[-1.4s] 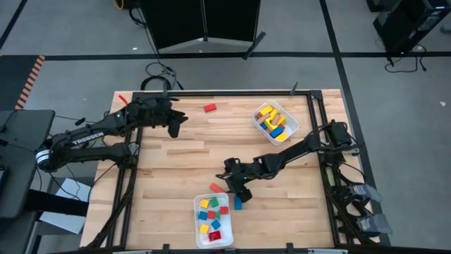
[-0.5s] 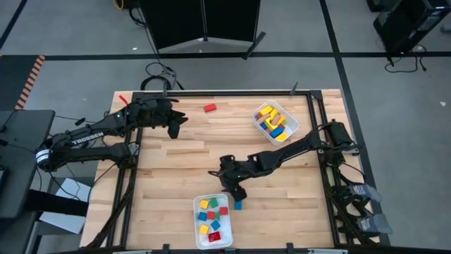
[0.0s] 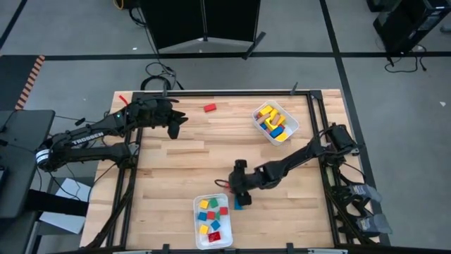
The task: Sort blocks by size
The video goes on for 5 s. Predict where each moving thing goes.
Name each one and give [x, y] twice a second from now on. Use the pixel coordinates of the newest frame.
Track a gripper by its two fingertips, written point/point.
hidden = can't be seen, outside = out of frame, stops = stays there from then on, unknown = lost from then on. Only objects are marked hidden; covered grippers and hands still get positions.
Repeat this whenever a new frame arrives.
long orange-red block: [231, 186] [234, 170] [236, 153] hidden [280, 133] stops
robot's left gripper: [185, 114]/[188, 119] [186, 113]/[189, 118] [187, 113]/[190, 117] [195, 113]/[198, 116] [198, 111]/[202, 114] [198, 112]/[202, 116] [199, 115]/[203, 118] [202, 118]/[205, 121] [202, 118]/[205, 122] [201, 117]/[204, 120] [207, 105]/[210, 111]
robot's right gripper: [230, 192]/[229, 176] [233, 190]/[233, 178] [233, 172]/[233, 167] [266, 121]/[269, 117] [268, 125]/[278, 113] [243, 183]/[241, 166] [242, 213]/[235, 199] [243, 210]/[233, 198] [242, 210]/[232, 199] [240, 200]/[231, 188] [241, 185]/[236, 169]

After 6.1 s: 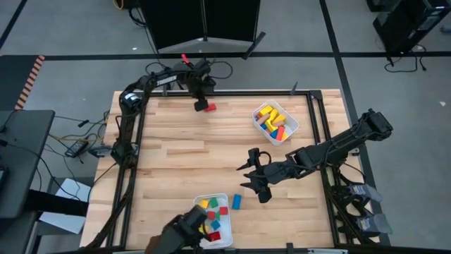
red rectangular block: [210, 107] [210, 107] [210, 107] [210, 107] [210, 107] [212, 105] [219, 101] [245, 104] [260, 107] [260, 115] [259, 115]
robot's left gripper: [205, 100]/[207, 109] [199, 94]/[201, 100] [200, 101]/[202, 110] [204, 105]/[206, 116] [206, 103]/[209, 113] [208, 106]/[209, 110] [211, 100]/[212, 105] [244, 103]/[246, 108] [260, 105]/[262, 109] [262, 108]/[265, 116] [251, 96]/[253, 102]
robot's right gripper: [241, 185]/[237, 170] [241, 181]/[238, 167] [237, 177]/[235, 163] [235, 176]/[234, 162] [235, 176]/[234, 162] [235, 176]/[234, 162] [234, 170]/[234, 156] [242, 151]/[244, 137] [242, 154]/[245, 140] [242, 154]/[245, 140] [242, 159]/[244, 145]

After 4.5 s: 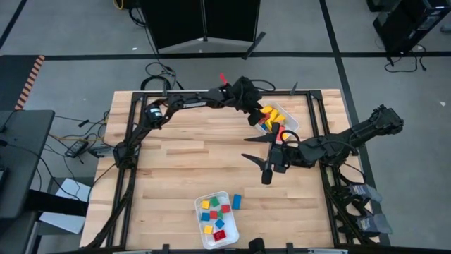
blue rectangular block: [237, 202] [237, 202] [237, 202] [237, 202] [237, 202] [238, 204] [243, 187] [259, 137] [269, 129] stops
robot's left gripper: [262, 108]/[265, 116] [251, 96]/[253, 102] [209, 107]/[210, 110] [190, 124]/[191, 126] [189, 126]/[190, 129] [190, 127]/[190, 129] [190, 127]/[190, 129] [189, 123]/[190, 126] [189, 123]/[190, 125] [192, 125]/[193, 128] [180, 128]/[180, 128]
robot's right gripper: [242, 154]/[245, 140] [242, 159]/[244, 145] [233, 187]/[232, 175] [244, 206]/[236, 193] [241, 209]/[232, 197] [240, 207]/[233, 198] [243, 196]/[240, 190] [261, 136]/[263, 130] [268, 124]/[276, 115] [259, 131]/[265, 120] [271, 144]/[271, 144]

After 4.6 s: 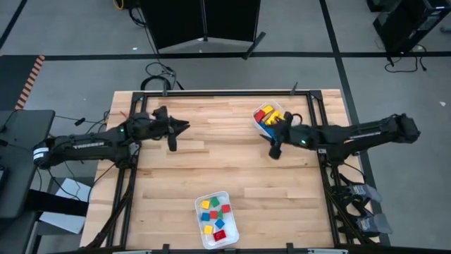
robot's left gripper: [190, 123]/[191, 126] [178, 130]/[178, 130] [175, 130]/[175, 130] [176, 133]/[176, 133] [176, 138]/[176, 138] stops
robot's right gripper: [260, 134]/[264, 125] [273, 148]/[273, 148] [281, 150]/[281, 150] [282, 148]/[282, 148] [280, 154]/[280, 154] [279, 151]/[279, 150] [279, 155]/[279, 154] stops

